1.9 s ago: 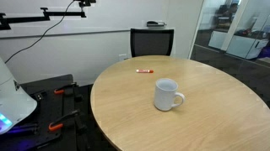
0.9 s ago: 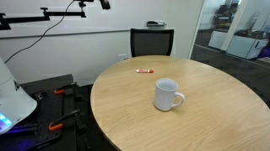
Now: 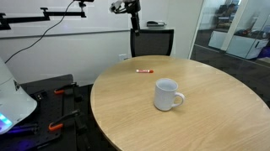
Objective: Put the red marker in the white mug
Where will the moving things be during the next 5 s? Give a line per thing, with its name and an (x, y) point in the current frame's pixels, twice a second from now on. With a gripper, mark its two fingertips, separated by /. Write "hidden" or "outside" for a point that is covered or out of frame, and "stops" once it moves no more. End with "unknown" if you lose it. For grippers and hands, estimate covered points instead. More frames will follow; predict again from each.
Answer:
red marker: (145, 71) (145, 71) (145, 71) (145, 71) (145, 71) (145, 71) (145, 71) (145, 71) (144, 70) (143, 65) (140, 50)
gripper: (138, 35)/(139, 29) (142, 49)/(143, 43) (143, 60)/(143, 54) (143, 67)/(143, 60) (146, 70)/(147, 64) (148, 71)/(148, 65) (147, 72)/(147, 67) (147, 73)/(147, 70) (146, 73)/(146, 71) (146, 67)/(145, 65) (142, 52)/(142, 51)

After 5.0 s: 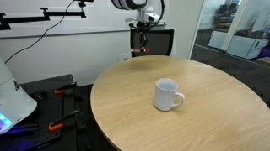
red marker: (140, 50) (141, 36) (145, 29) (150, 23) (151, 22) (157, 14) (165, 14) (170, 30) (174, 47) (176, 58) (175, 67)
gripper: (142, 52)/(142, 51) (143, 37)/(142, 36) (150, 27)/(150, 28) (152, 22)/(154, 23) (152, 22)/(154, 23) (157, 15)/(160, 16) (166, 12)/(169, 13) (170, 30)/(174, 31) (174, 48)/(178, 48) (177, 59)/(181, 59) (178, 69)/(181, 69)

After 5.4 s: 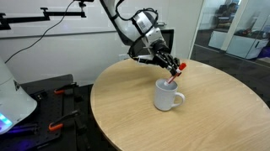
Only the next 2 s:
red marker: (175, 75) (170, 84) (166, 93) stops
gripper: (175, 75)/(179, 75) (171, 79)/(177, 79) (168, 70)/(183, 72) (174, 42)/(191, 43) (175, 26)/(194, 27)

